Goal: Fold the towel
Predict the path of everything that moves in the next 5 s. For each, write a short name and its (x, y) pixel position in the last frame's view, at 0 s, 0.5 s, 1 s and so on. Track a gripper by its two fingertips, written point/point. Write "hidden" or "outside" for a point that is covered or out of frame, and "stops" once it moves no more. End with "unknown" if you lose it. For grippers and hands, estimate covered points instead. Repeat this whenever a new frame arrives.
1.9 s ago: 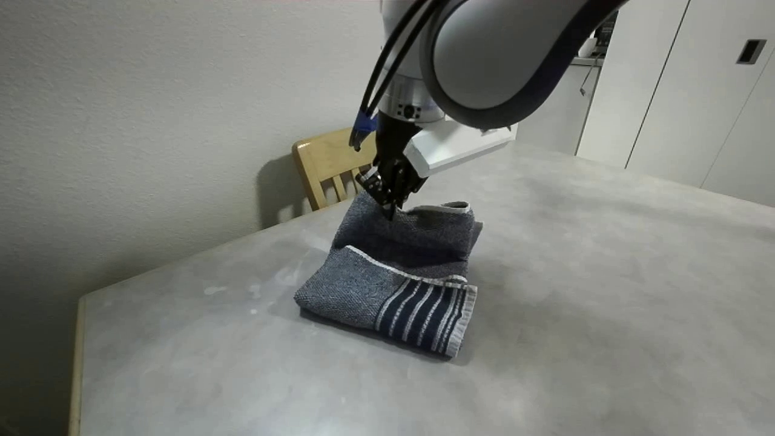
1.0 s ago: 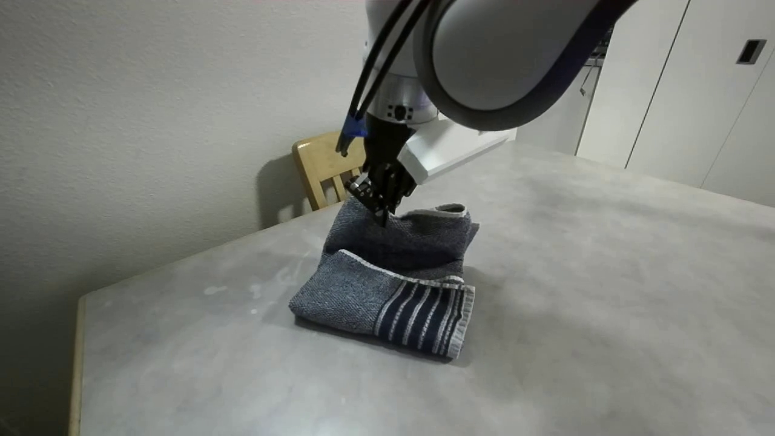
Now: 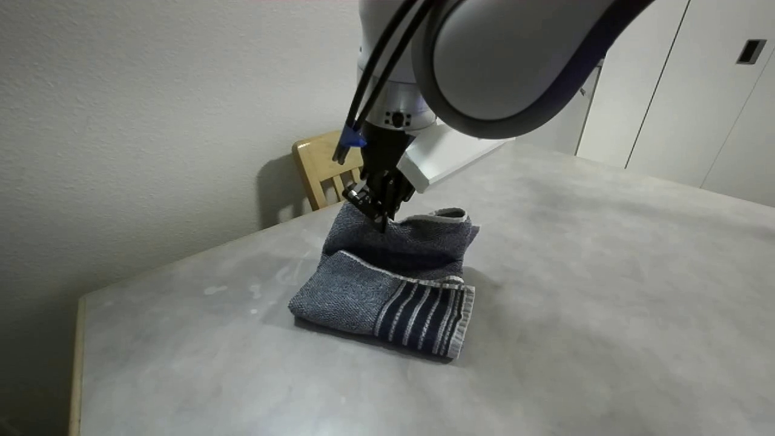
blue striped towel: (391, 283) (389, 285) (374, 293) (366, 305) (357, 325) (350, 337) (343, 350) stops
gripper: (384, 225)/(379, 227) (379, 224)/(375, 227) (361, 230)/(356, 234) (351, 252)/(345, 254) (342, 264)/(335, 265) (326, 295)/(318, 297) stops

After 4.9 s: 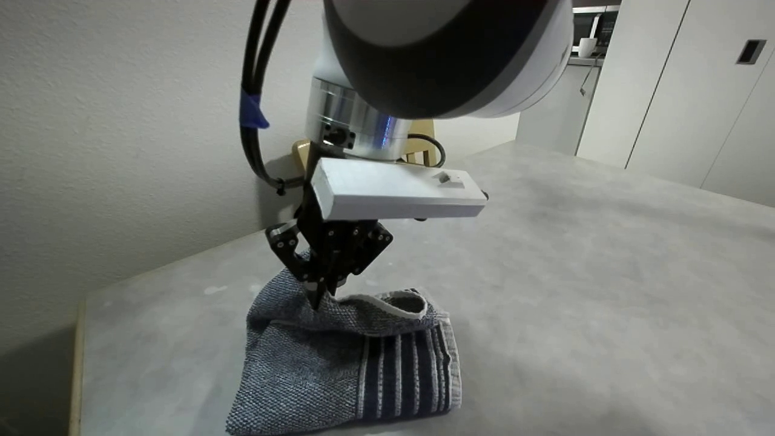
gripper: (323, 300)/(316, 301) (333, 296)/(297, 302) (345, 277)/(272, 289) (339, 203)/(292, 214) (336, 199)/(323, 202) (322, 252)/(321, 253) (305, 284)/(304, 284) (288, 303)/(287, 303) (298, 309)/(297, 309) (317, 334)/(316, 334) (311, 347)/(310, 347)

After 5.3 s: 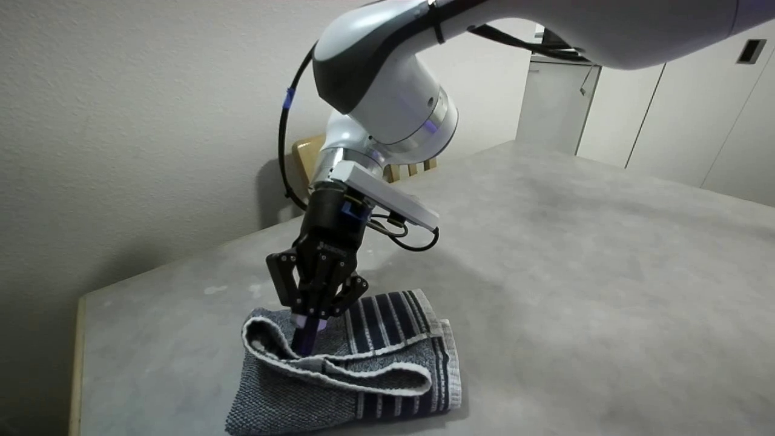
blue striped towel: (343, 365) (343, 365) (343, 366) (346, 370) (348, 365) (349, 360) (343, 355) (329, 343) (323, 330) stops
gripper: (303, 355)/(303, 355) (303, 352)/(303, 351) (310, 359)/(309, 358) (318, 382)/(317, 382) (323, 374)/(322, 374) (321, 363)/(320, 363) (318, 361)/(317, 361) (296, 331)/(279, 332) (295, 296)/(244, 298) (295, 273)/(231, 269) (282, 266)/(216, 260)

